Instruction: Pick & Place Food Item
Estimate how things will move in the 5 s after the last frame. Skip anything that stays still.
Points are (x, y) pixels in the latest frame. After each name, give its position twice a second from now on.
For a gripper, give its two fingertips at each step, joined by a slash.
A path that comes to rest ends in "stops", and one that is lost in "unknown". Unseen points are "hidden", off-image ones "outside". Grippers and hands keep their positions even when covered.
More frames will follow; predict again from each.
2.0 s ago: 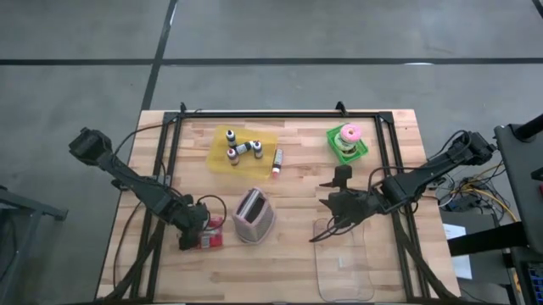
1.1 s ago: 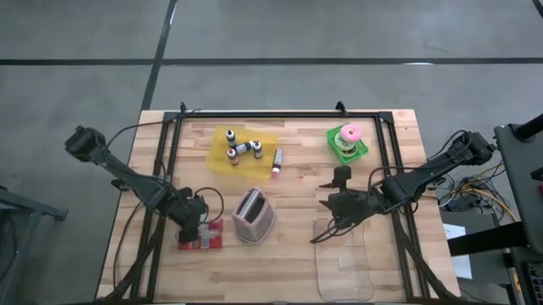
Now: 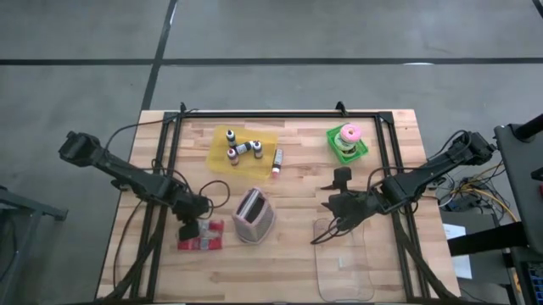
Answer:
red snack packet: (200, 236) (200, 236) (201, 240) (201, 247) (200, 255) (197, 269) (190, 281) (187, 288) (188, 286) (199, 270) (202, 248)
robot's left gripper: (196, 222)/(197, 232) (200, 214)/(200, 225) (204, 226)/(203, 235) (205, 228)/(204, 237) (206, 237)/(204, 245) (203, 252)/(201, 261) (198, 267)/(194, 277) (194, 272)/(191, 282) (191, 274)/(191, 274) (203, 254)/(203, 254) (204, 233)/(204, 233)
robot's right gripper: (322, 203)/(321, 189) (323, 204)/(322, 191) (323, 204)/(322, 191) (323, 204)/(322, 190) (323, 202)/(322, 189) (323, 201)/(322, 187) (323, 199)/(322, 186) (323, 197)/(323, 183) (324, 190)/(326, 177) stops

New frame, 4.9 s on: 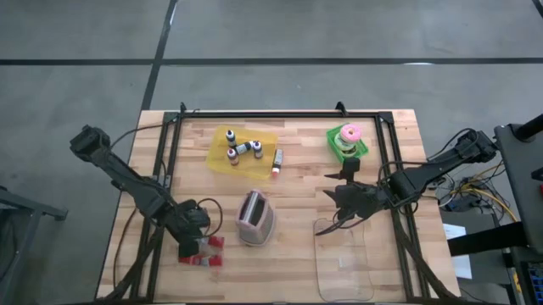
red snack packet: (201, 251) (206, 236) (212, 221) (213, 214) (213, 211) (212, 210) (212, 208) (212, 207) (211, 203) (210, 198) (208, 193)
robot's left gripper: (202, 235)/(202, 235) (209, 216)/(209, 216) (211, 202)/(211, 202) (210, 198)/(210, 198) (207, 196)/(208, 197) (204, 198)/(208, 209) (206, 215)/(208, 228) (207, 213)/(209, 225) (207, 210)/(208, 214) (207, 203)/(207, 203) (204, 195)/(204, 195)
robot's right gripper: (324, 190)/(325, 177) (323, 190)/(325, 177) (323, 194)/(323, 181) (309, 199)/(309, 186) (306, 203)/(305, 190) (307, 203)/(306, 190) (309, 202)/(307, 189) (310, 199)/(309, 186) stops

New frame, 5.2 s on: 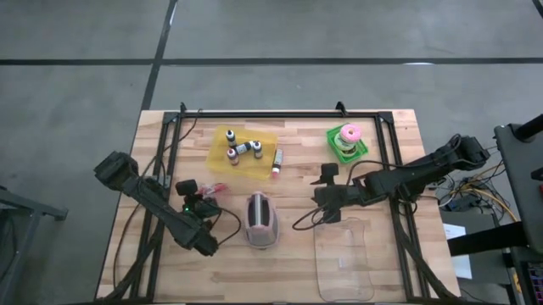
red snack packet: (208, 191) (213, 183) (224, 169) (252, 159) (272, 153) (279, 153) stops
robot's left gripper: (202, 192)/(202, 192) (204, 185)/(204, 185) (210, 172)/(210, 172) (232, 156)/(232, 156) (257, 148)/(257, 148) (262, 147)/(262, 147) (266, 147)/(266, 147) (268, 147)/(268, 147) (268, 148)/(268, 148) (269, 149)/(269, 150) (263, 133)/(267, 149)
robot's right gripper: (311, 198)/(311, 185) (313, 192)/(313, 179) (313, 192)/(313, 177) (310, 181)/(310, 167) (306, 167)/(308, 152) (301, 163)/(301, 148) (286, 161)/(287, 147) (281, 155)/(281, 150) stops

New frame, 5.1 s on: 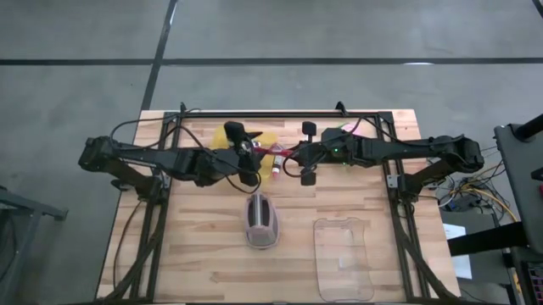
red snack packet: (278, 152) (291, 159) (304, 166) (324, 187) (339, 223) (341, 247) (338, 259) (337, 264) stops
robot's left gripper: (262, 131)/(266, 149) (250, 121)/(257, 139) (235, 123)/(244, 143) (235, 129)/(242, 148) stops
robot's right gripper: (282, 154)/(282, 153) (284, 153)/(284, 152) (304, 164)/(305, 163) (335, 188)/(335, 187) (352, 223)/(351, 222) (356, 265)/(355, 264) (353, 266)/(352, 265) (349, 270)/(349, 269) (349, 268)/(349, 266) (347, 267)/(344, 257) (342, 245)/(341, 234)

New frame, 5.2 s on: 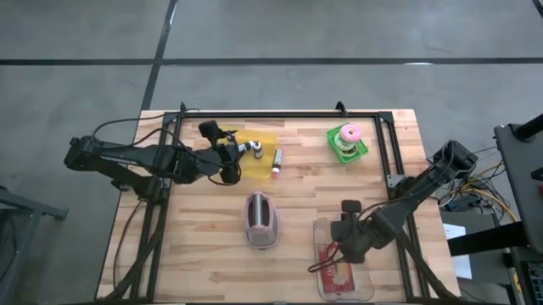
robot's left gripper: (237, 129)/(245, 148) (256, 143)/(261, 163) (268, 137)/(272, 156) (290, 145)/(293, 162) (300, 148)/(306, 164) (290, 148)/(297, 163) (284, 152)/(293, 166) (276, 152)/(286, 164) (275, 155)/(285, 167) (272, 151)/(282, 163) (275, 157)/(284, 168)
robot's right gripper: (339, 238)/(339, 226) (322, 223)/(322, 212) (323, 201)/(327, 190) (336, 180)/(342, 170) (344, 172)/(350, 161) (348, 170)/(354, 159) stops

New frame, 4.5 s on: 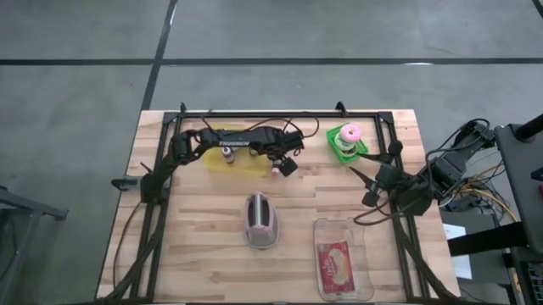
yellow plastic tray: (238, 150) (238, 149) (231, 147) (227, 146) stops
pink-capped paint bottle: (277, 163) (277, 163) (283, 165) (287, 168) (289, 166) (291, 165) hidden hidden hidden (230, 140) (230, 140)
red paint bottle: (227, 154) (227, 154) (225, 154) (223, 153) (220, 154) (218, 154) stops
blue paint bottle: (254, 148) (253, 148) (244, 155) (237, 161) (235, 161) stops
robot's left gripper: (272, 151)/(282, 163) (275, 157)/(284, 168) (272, 159)/(280, 170) (271, 168)/(278, 179) (278, 165)/(283, 175) (280, 167)/(282, 172) (278, 158)/(280, 163) (261, 144)/(263, 150) (243, 132)/(245, 138) (214, 140)/(217, 145) (215, 145)/(218, 149)

